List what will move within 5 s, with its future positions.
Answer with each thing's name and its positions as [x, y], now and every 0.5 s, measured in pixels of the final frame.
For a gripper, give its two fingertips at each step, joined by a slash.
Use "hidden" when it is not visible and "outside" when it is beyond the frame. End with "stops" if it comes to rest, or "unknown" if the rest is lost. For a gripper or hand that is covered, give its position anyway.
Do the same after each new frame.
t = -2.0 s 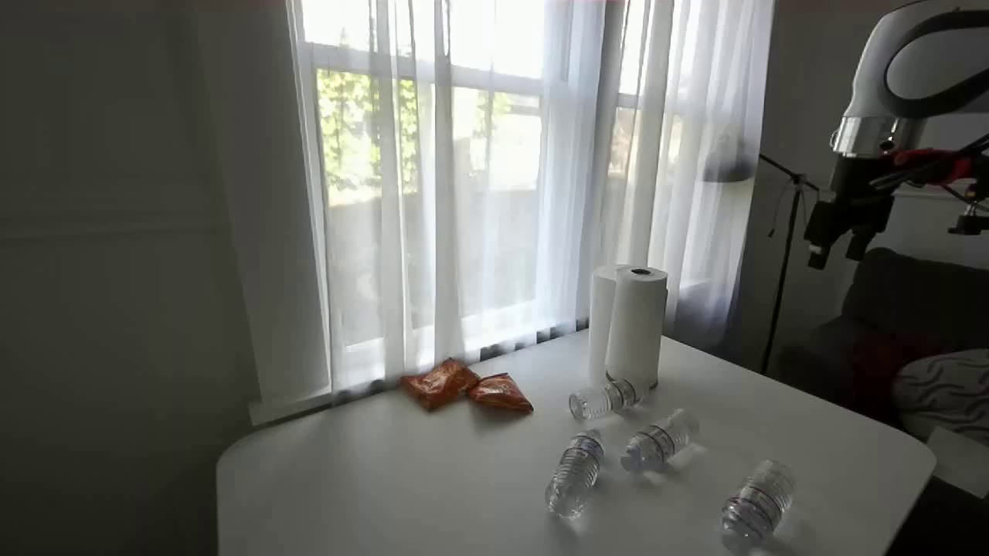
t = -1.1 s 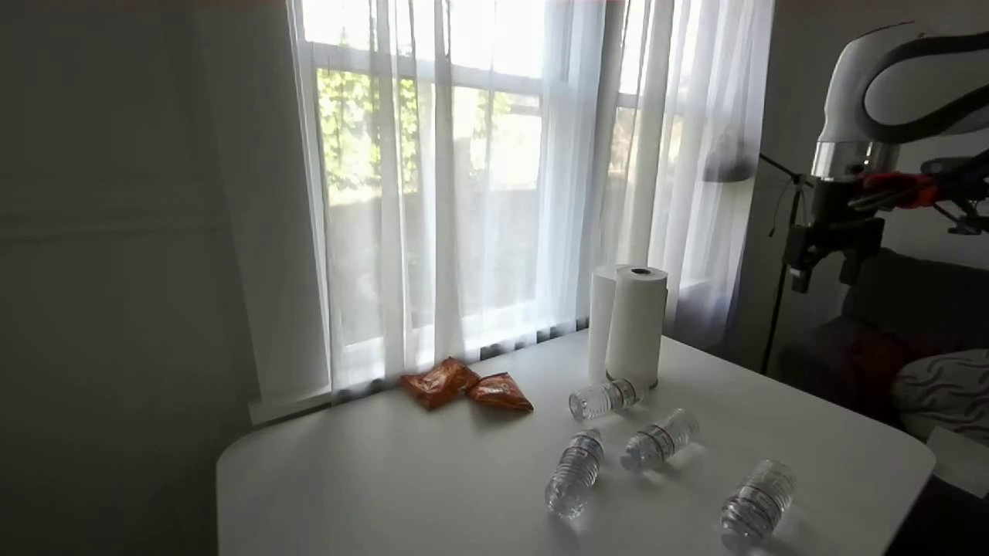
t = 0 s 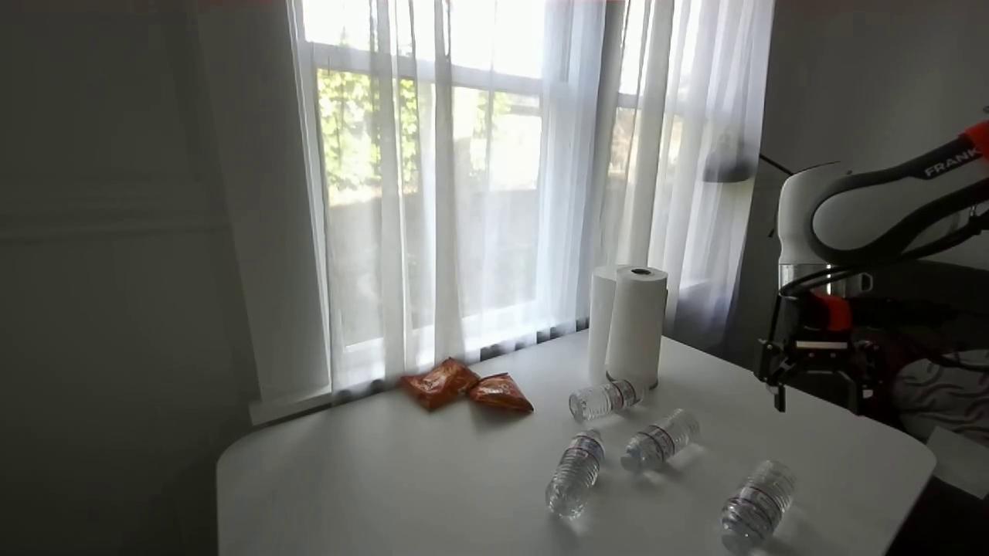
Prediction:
clear water bottle: [757, 507] [757, 507] [757, 507] [757, 507] [757, 507] [756, 505] [752, 500] [748, 496] [756, 487] [770, 476] [781, 473]
gripper: [854, 411]/[784, 408] [840, 432]/[770, 425] [800, 476]/[732, 460] [795, 508]/[727, 490] [793, 523]/[725, 504] [782, 533]/[714, 512] [768, 538]/[718, 523] [758, 526]/[724, 516] [772, 513]/[736, 504] [794, 501]/[756, 491] [814, 493]/[775, 480]

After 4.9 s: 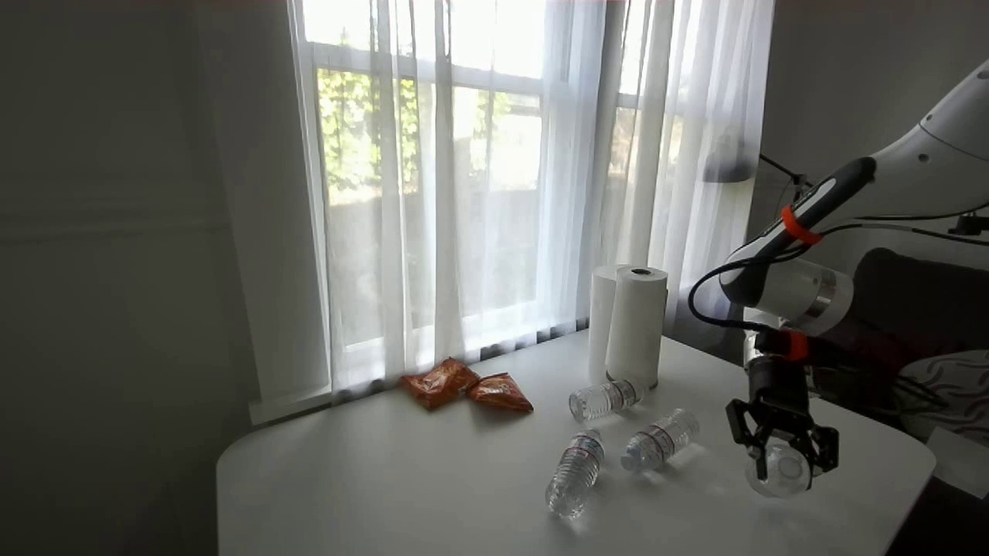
clear water bottle: [779, 471] [785, 477] [778, 481] [775, 489] stops
gripper: [808, 493]/[770, 481] [826, 494]/[789, 478] [814, 487]/[776, 468] [805, 489]/[767, 469] [809, 491]/[770, 470] [811, 487]/[773, 465] [815, 486]/[771, 461] [828, 484]/[758, 446] [821, 456]/[751, 427] [799, 446]/[733, 423] [753, 442]/[694, 421]

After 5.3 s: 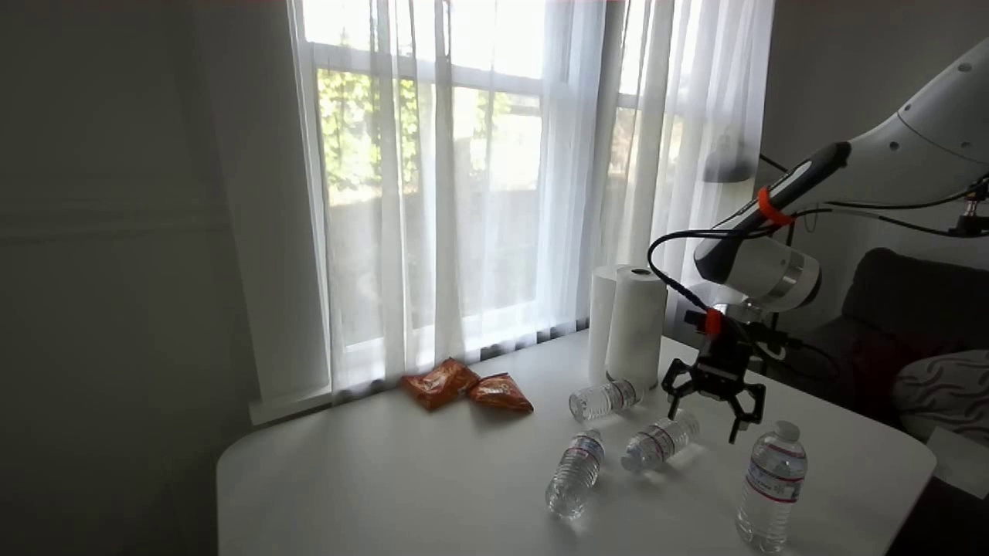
clear water bottle: [660, 442] [660, 442] [660, 442] [660, 442] [660, 442] [660, 442] [663, 440] [666, 439] [669, 437] [691, 432] [712, 431]
gripper: [733, 443]/[676, 422] [709, 446]/[656, 426] [689, 448]/[640, 426] [678, 455]/[630, 433] [673, 458]/[627, 438] [669, 461]/[623, 441] [664, 463]/[618, 442] [657, 463]/[627, 450] [668, 459]/[643, 449] [696, 451]/[669, 440] [726, 444]/[697, 430]

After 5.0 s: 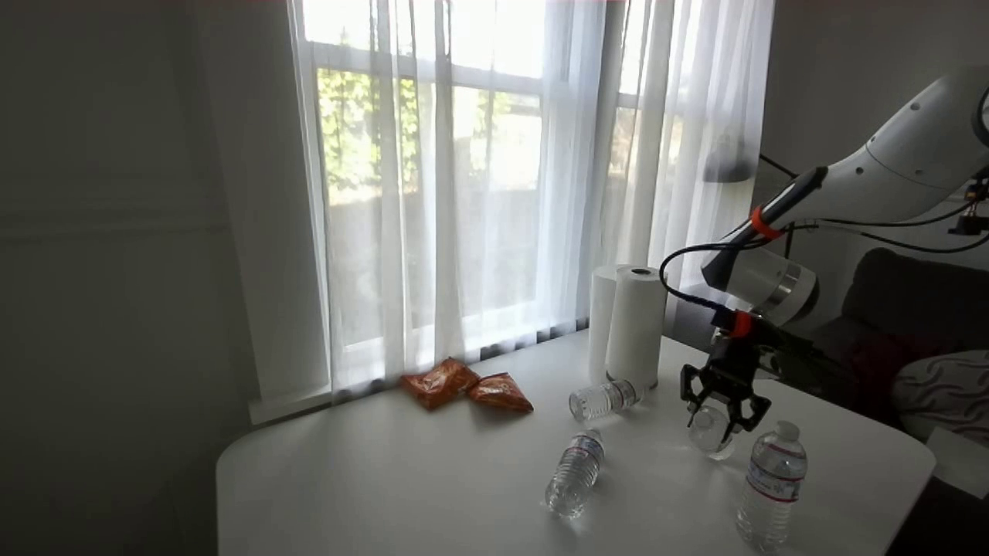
gripper: [726, 444]/[697, 430] [739, 434]/[712, 416] [745, 423]/[720, 402] [747, 419]/[723, 398] [743, 420]/[721, 399] [750, 423]/[718, 392] [761, 412]/[717, 374] [759, 396]/[710, 364] [770, 387]/[713, 359] [747, 374]/[690, 347] [704, 383]/[644, 360]

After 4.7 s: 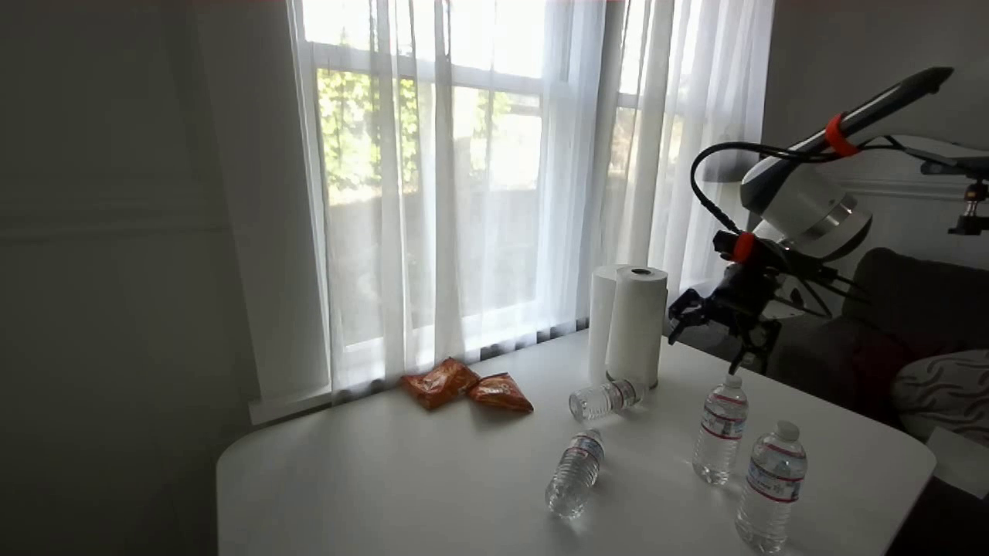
clear water bottle: [575, 473] [575, 473] [575, 473] [575, 473] [575, 473] [575, 473] [575, 473] [575, 473] [575, 473] [565, 474] [553, 476]
gripper: [732, 372]/[675, 346] [698, 396]/[637, 375] [695, 402]/[634, 382] [685, 395]/[625, 378] [660, 396]/[605, 385] [649, 403]/[596, 394] [655, 423]/[604, 416] [633, 430]/[585, 423] [615, 443]/[569, 435] [603, 455]/[562, 448] [585, 457]/[560, 453]

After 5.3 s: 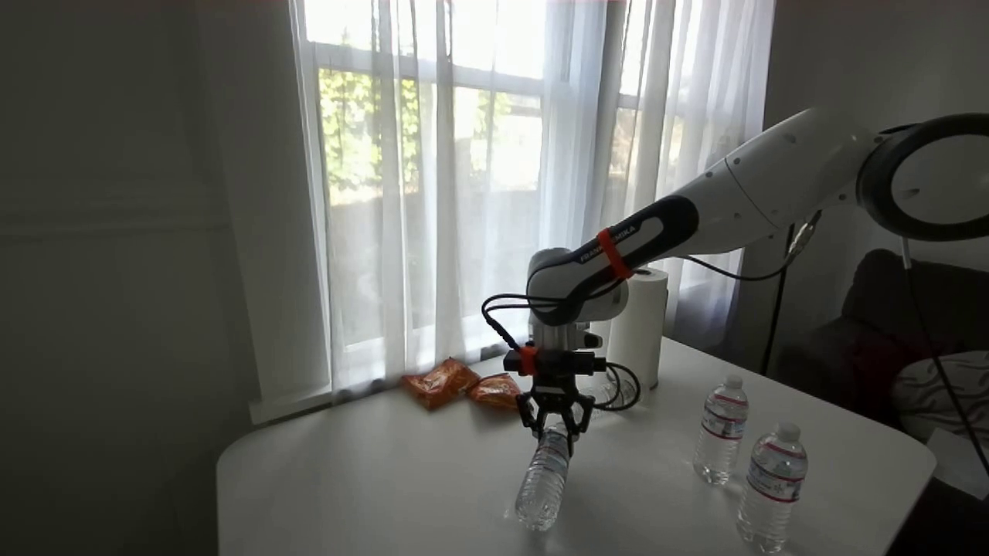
clear water bottle: [544, 477] [542, 454] [551, 431] [560, 418] [570, 414] stops
gripper: [571, 455]/[546, 452] [568, 430]/[543, 427] [573, 400]/[550, 397] [578, 384]/[555, 381] [586, 381]/[564, 378] [590, 384]/[568, 380] [587, 384]/[565, 380] [586, 386]/[561, 379] [590, 388]/[549, 376] [594, 378]/[553, 366] [609, 353]/[570, 342]

